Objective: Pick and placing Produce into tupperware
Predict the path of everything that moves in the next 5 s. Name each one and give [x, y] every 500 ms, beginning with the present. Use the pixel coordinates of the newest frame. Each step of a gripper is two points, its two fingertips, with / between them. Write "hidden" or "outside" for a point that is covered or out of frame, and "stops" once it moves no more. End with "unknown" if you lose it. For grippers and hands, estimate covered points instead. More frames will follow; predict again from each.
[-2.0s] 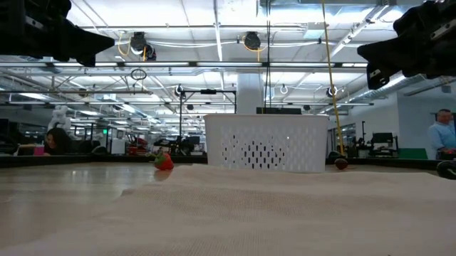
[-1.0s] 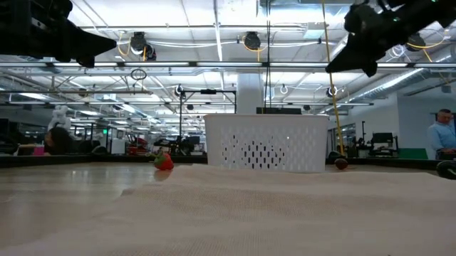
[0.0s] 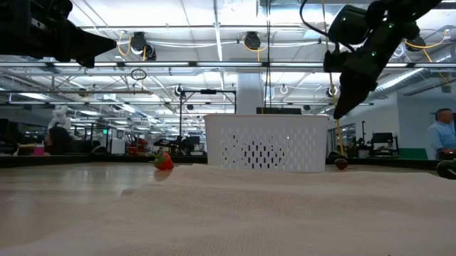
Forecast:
robot's right gripper: [335, 112]/[335, 113] [337, 127]/[332, 124] [342, 139]/[334, 135] [326, 132]/[326, 131] [326, 133]/[336, 135] [335, 151]/[339, 150] [339, 156]/[340, 153] [339, 163]/[338, 159] [340, 163]/[340, 160] [340, 162]/[340, 161] [339, 158]/[339, 157]

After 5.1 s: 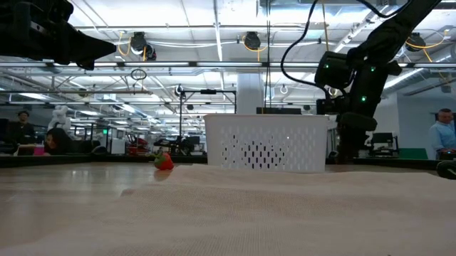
dark red cherry: [341, 158] [333, 137] [323, 116] [312, 94] [307, 73] [301, 49] [306, 55] [308, 60] [308, 59] [307, 60] [301, 67]
robot's right gripper: [338, 154]/[338, 153] [329, 134]/[329, 134] [315, 110]/[315, 110] [314, 98]/[313, 99] [305, 68]/[304, 71] [299, 45]/[297, 49] [305, 51]/[302, 55] [306, 54]/[303, 57] [306, 54]/[303, 57] [306, 54]/[303, 57] [298, 61]/[296, 65]

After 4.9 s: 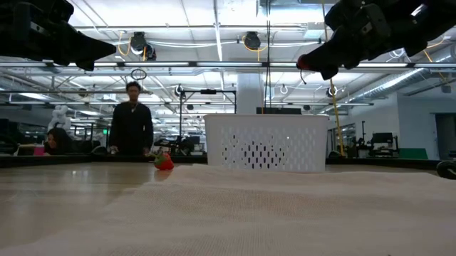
dark red cherry: [304, 63] [286, 84] hidden hidden hidden hidden hidden hidden hidden hidden hidden
robot's right gripper: [301, 59]/[299, 62] [283, 77]/[281, 80] [273, 97]/[270, 100] [286, 124]/[283, 125] [285, 132]/[282, 132] [282, 136]/[279, 135] [286, 149]/[283, 148] [287, 152]/[284, 152] [284, 151]/[281, 151] [286, 152]/[282, 152] [283, 156]/[279, 155]

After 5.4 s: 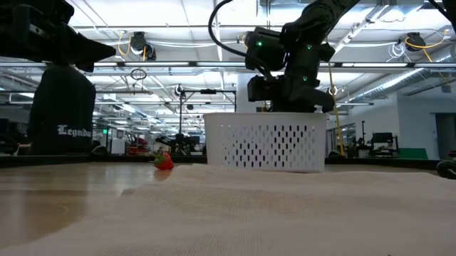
robot's right gripper: [284, 155]/[279, 155] [282, 144]/[276, 145] [274, 83]/[273, 84] [301, 60]/[301, 60] [325, 71]/[325, 71] [336, 61]/[336, 61] [339, 63]/[339, 63] stops

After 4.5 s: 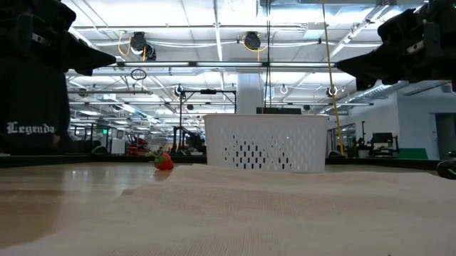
robot's left gripper: [115, 61]/[114, 61] [115, 61]/[114, 60] [115, 61]/[114, 60] [115, 61]/[114, 60] [115, 61]/[114, 60] [115, 62]/[114, 61] [115, 62]/[114, 61] [115, 62]/[114, 61] [115, 59]/[114, 58] [116, 58]/[114, 57] [128, 40]/[128, 39]
robot's right gripper: [339, 66]/[339, 66] [339, 66]/[339, 66] [339, 66]/[339, 66] [339, 67]/[339, 67] [343, 55]/[343, 55] [351, 44]/[351, 44] [351, 55]/[351, 55] stops

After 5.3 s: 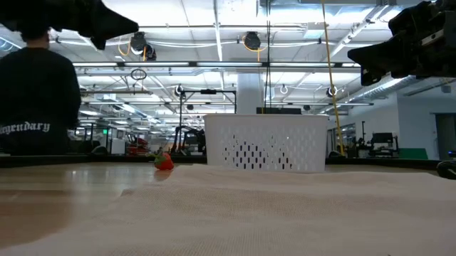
robot's left gripper: [140, 30]/[139, 28] [157, 24]/[157, 22] [165, 6]/[165, 6] [162, 27]/[162, 26] [155, 41]/[154, 40] [156, 51]/[155, 50] [156, 52]/[155, 50] [160, 56]/[151, 46] [159, 70]/[153, 62] [178, 97]/[175, 92] [167, 118]/[165, 118]

